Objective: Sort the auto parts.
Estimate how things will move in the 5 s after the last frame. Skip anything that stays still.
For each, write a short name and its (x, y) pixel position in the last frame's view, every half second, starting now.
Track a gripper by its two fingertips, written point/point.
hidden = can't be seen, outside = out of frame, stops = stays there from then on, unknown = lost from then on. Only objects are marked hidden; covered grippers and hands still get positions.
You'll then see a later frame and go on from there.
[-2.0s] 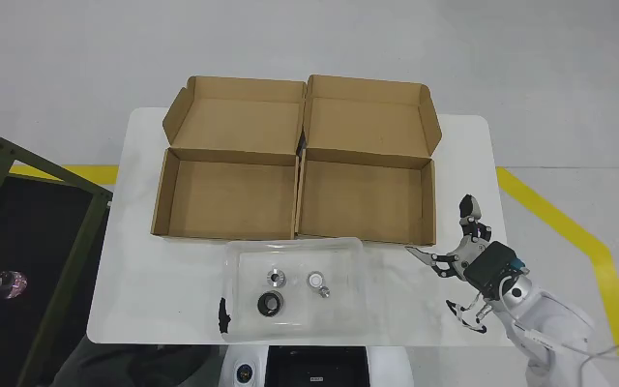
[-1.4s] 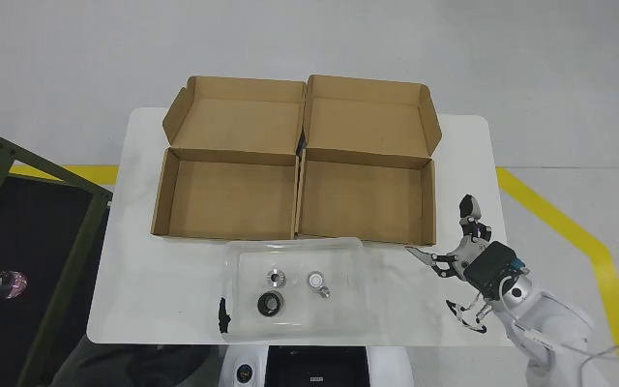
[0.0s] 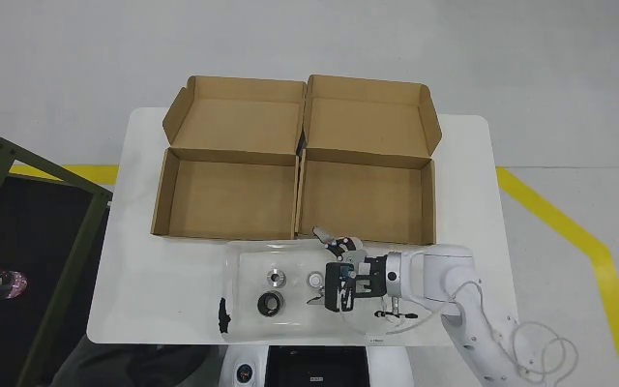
small white bottle: (315, 282) (315, 282) (315, 282) (311, 275) (306, 267) (301, 259) (306, 225) (322, 206) (329, 193) (327, 185) (325, 182)
robot's right gripper: (310, 306)/(313, 232) (313, 318)/(310, 248) (312, 310)/(310, 256) (310, 293)/(309, 264) (301, 289)/(300, 270) (289, 266)/(291, 245) (297, 237)/(304, 215) (311, 217)/(321, 194) (320, 201)/(330, 179) (319, 192)/(327, 173) (320, 189)/(325, 172)

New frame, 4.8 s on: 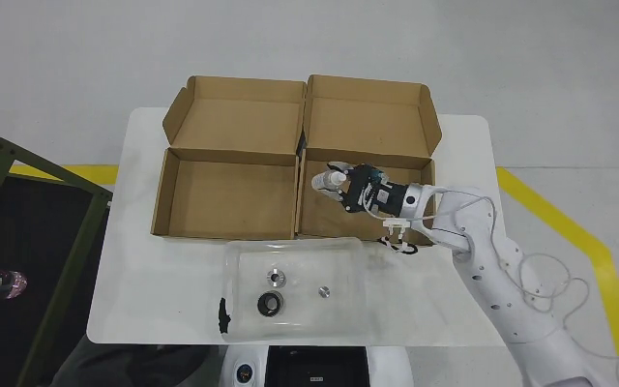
small metal fitting: (324, 292) (324, 292) (324, 292) (324, 292) (324, 292) hidden hidden (324, 292) (324, 292) (324, 292) (309, 290)
robot's right gripper: (320, 188)/(326, 170) (315, 188)/(319, 172) (312, 190)/(316, 175) (310, 209)/(324, 152) (314, 250)/(320, 180) (313, 298)/(311, 224) (324, 318)/(316, 247) (324, 321)/(314, 259) (321, 312)/(312, 269) (324, 306)/(317, 277) (310, 297)/(308, 292)

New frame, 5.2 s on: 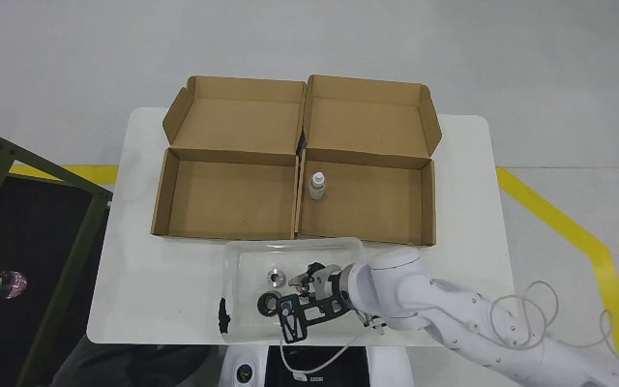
small metal fitting: (302, 288) (280, 258) (286, 225) (312, 202) (334, 194) (346, 192) (349, 192) hidden hidden hidden hidden
robot's right gripper: (299, 290)/(297, 284) (273, 262)/(272, 256) (282, 228)/(284, 221) (310, 205)/(313, 198) (332, 196)/(336, 189) (344, 195)/(346, 189) (342, 197)/(344, 191) (342, 192)/(342, 187) (336, 198)/(338, 187) (333, 203)/(339, 167) (326, 218)/(333, 176)

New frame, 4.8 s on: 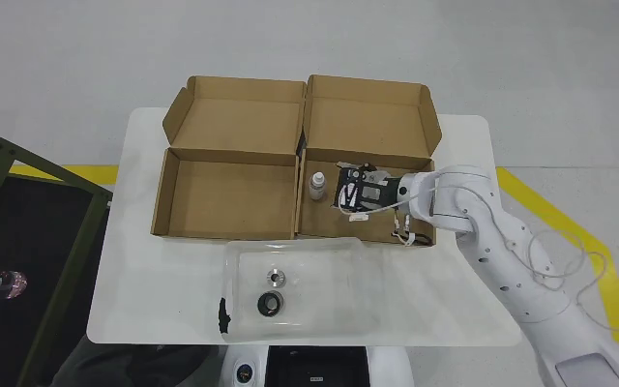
silver metal bushing: (277, 278) (277, 278) (277, 278) (277, 278) (277, 278) hidden hidden hidden (256, 266) (254, 243) (258, 211)
robot's right gripper: (333, 210)/(342, 165) (311, 247)/(316, 194) (285, 290)/(281, 238) (282, 298)/(276, 254) (283, 294)/(278, 260) (278, 293)/(273, 261) (274, 290)/(269, 265) (263, 284)/(260, 268) (252, 277)/(248, 260) (249, 254)/(246, 234) (251, 221)/(253, 199)

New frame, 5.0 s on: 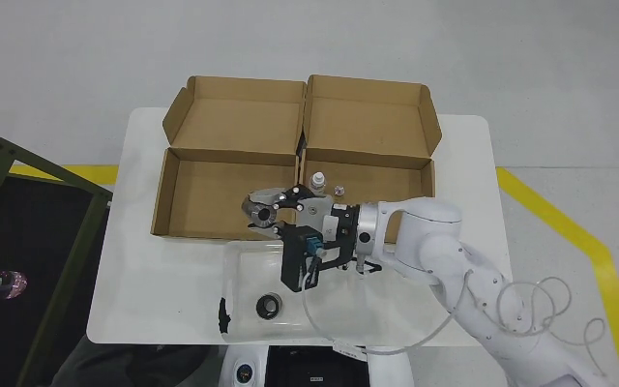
silver metal bushing: (258, 211) (253, 199) (250, 190) hidden hidden hidden hidden hidden (267, 188) stops
robot's right gripper: (251, 221)/(253, 199) (246, 210)/(249, 188) (241, 199)/(244, 180) (248, 193)/(249, 177) (256, 189)/(257, 174) (261, 194)/(262, 180) (260, 198)/(261, 175) (246, 198)/(247, 168) (239, 236)/(237, 200) (242, 291)/(235, 252) (262, 320)/(251, 274)

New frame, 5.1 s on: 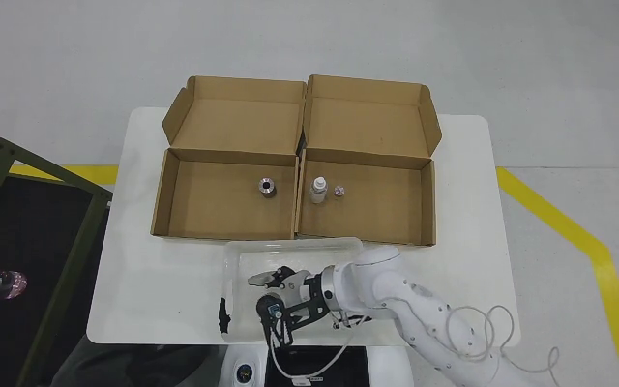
black ring: (269, 306) (269, 306) (269, 306) (264, 303) (259, 297) (256, 286) (254, 264) (252, 240) (252, 217) (253, 206) (253, 205)
robot's right gripper: (265, 324)/(254, 276) (280, 331)/(265, 280) (280, 331)/(263, 280) (270, 319)/(258, 281) (261, 311)/(253, 284) (256, 299)/(249, 270) (255, 276)/(249, 245) (252, 254)/(248, 223) (250, 232)/(248, 201) (250, 219)/(249, 190) (250, 219)/(249, 192)

